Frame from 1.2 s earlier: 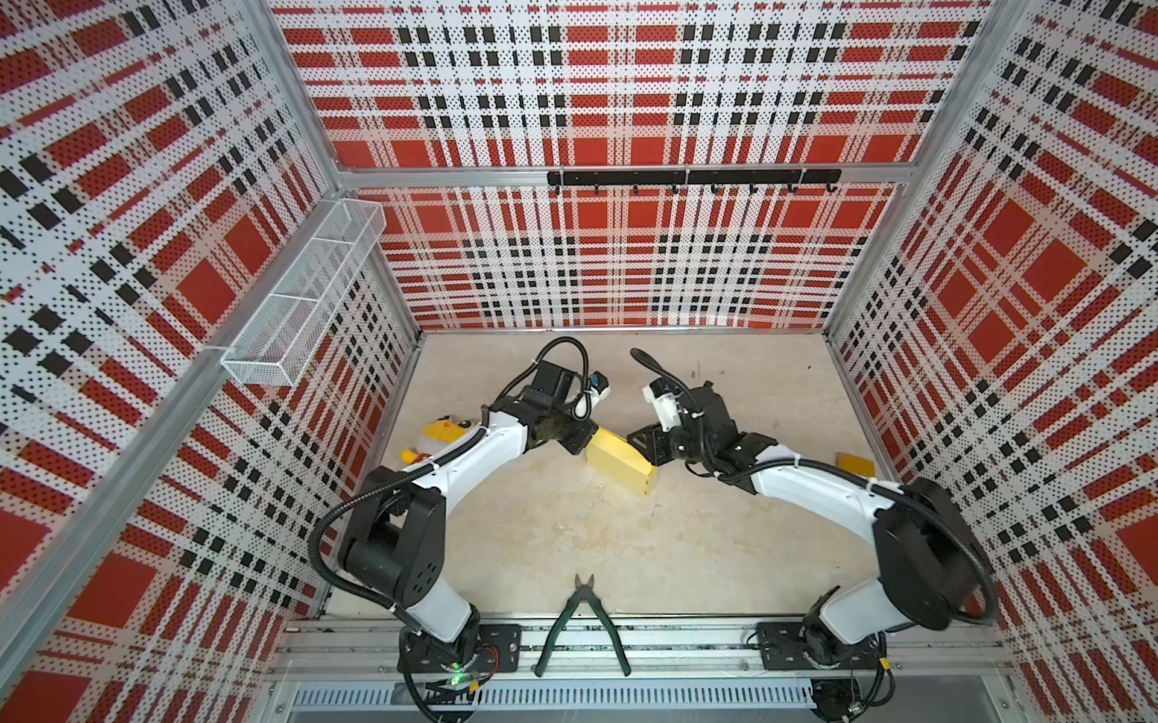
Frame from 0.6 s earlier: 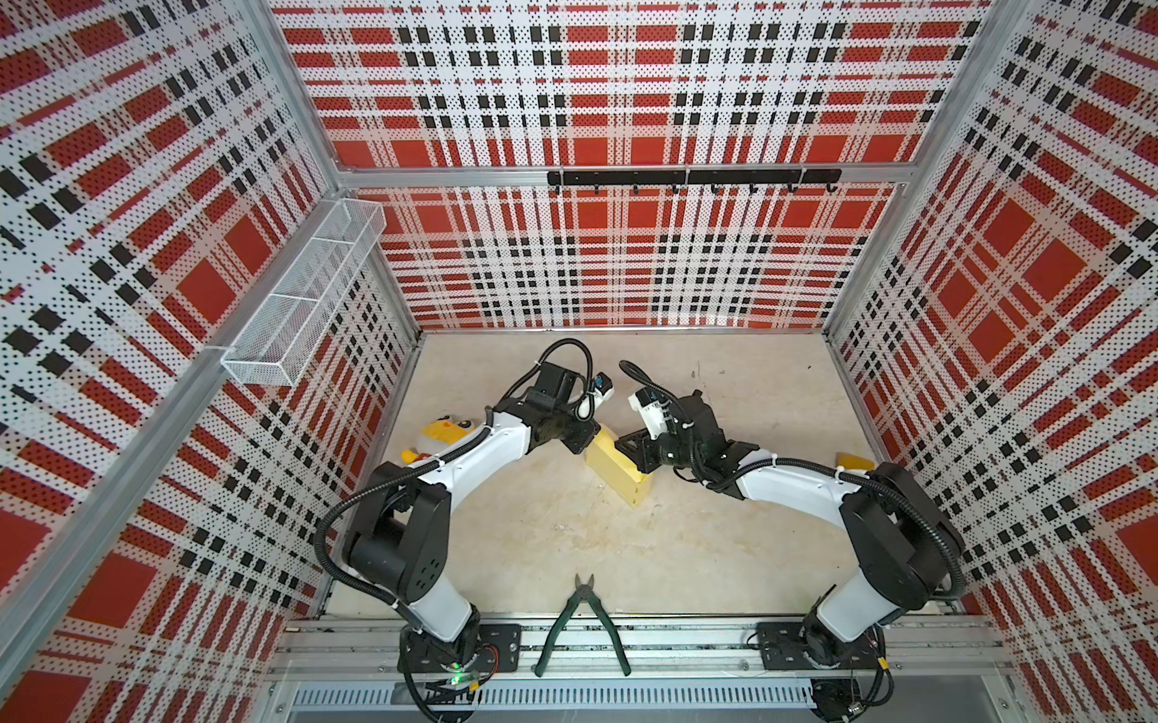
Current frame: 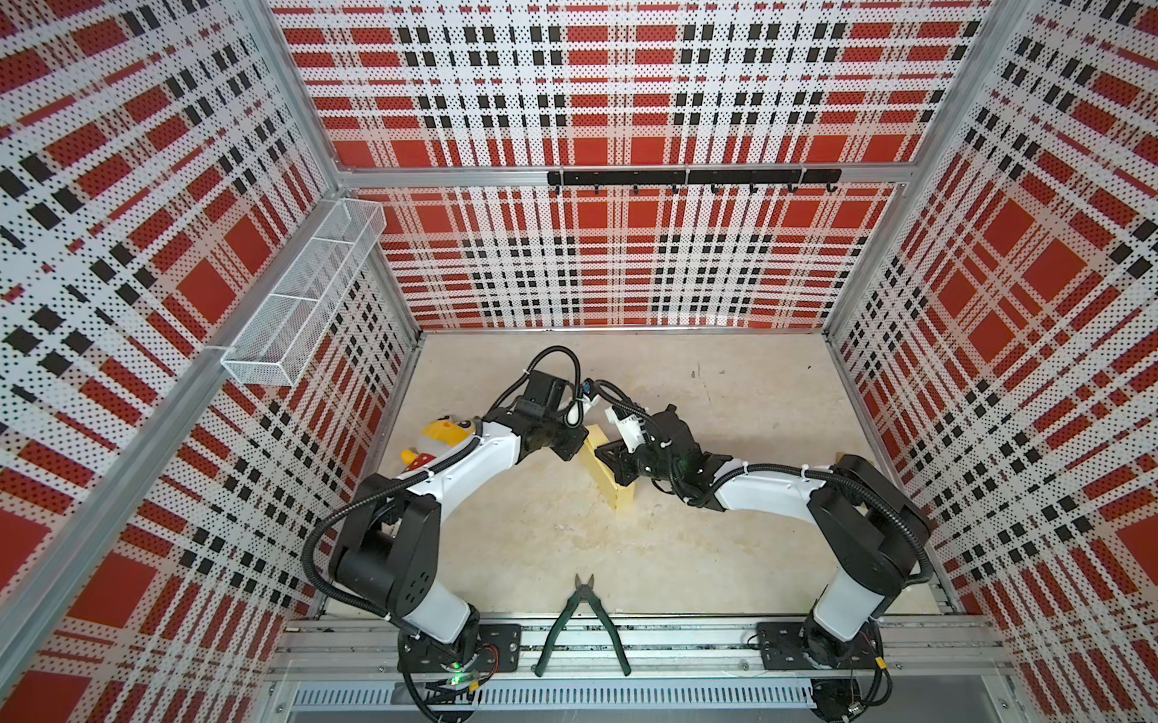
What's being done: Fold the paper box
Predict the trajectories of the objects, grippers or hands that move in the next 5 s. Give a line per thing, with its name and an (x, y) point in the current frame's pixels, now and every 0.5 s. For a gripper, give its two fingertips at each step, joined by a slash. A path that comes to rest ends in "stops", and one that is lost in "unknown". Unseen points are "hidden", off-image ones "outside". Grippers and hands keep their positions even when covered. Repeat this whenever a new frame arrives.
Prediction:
robot's left gripper: (582, 434)/(584, 437) (578, 439)/(583, 443) (587, 429)/(591, 431) (588, 429)/(591, 431) (580, 431)/(583, 434) (532, 442)/(542, 446) (510, 435)/(526, 442) (485, 433)/(522, 443) (490, 434)/(527, 445) (501, 418)/(539, 430) (489, 422)/(529, 431)
robot's right gripper: (596, 456)/(598, 455) (591, 457)/(593, 456) (593, 459)/(595, 457) (612, 482)/(624, 474) (597, 488)/(607, 480) (593, 503)/(604, 493) (602, 499)/(619, 480) (589, 496)/(607, 467) (614, 492)/(633, 466) (643, 484)/(662, 458) (663, 467)/(684, 444)

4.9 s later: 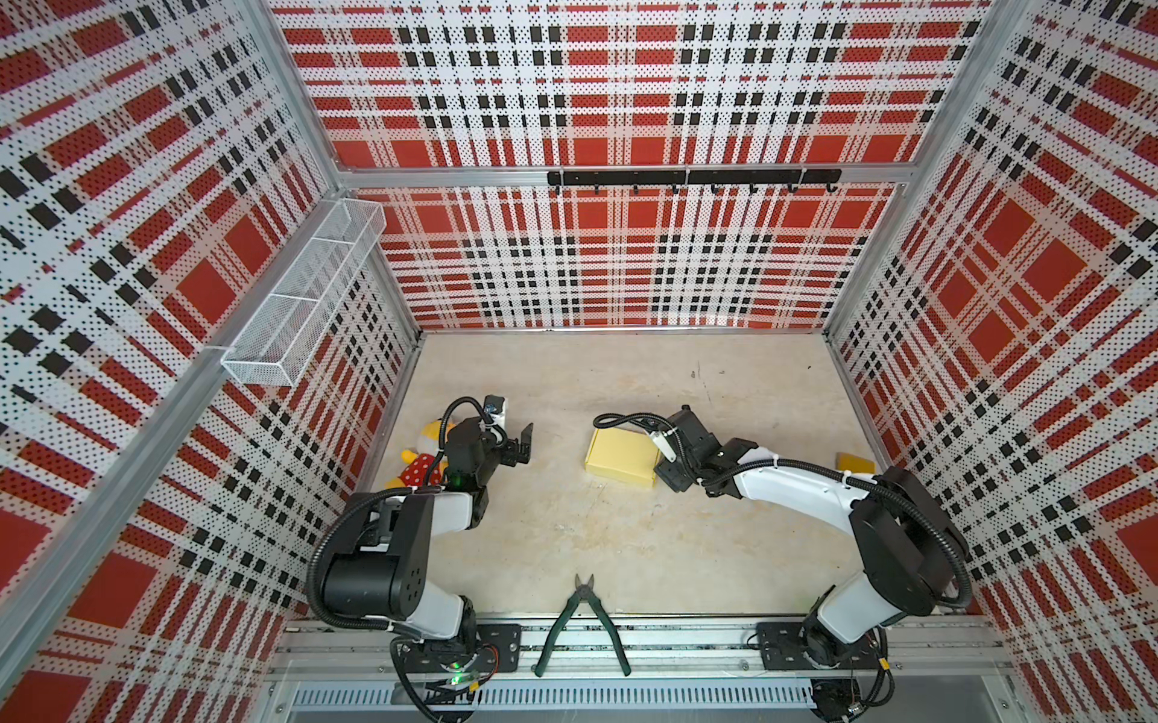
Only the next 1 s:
robot's right gripper: (664, 468)/(686, 444) (685, 446)/(715, 428) (741, 415)/(784, 408)

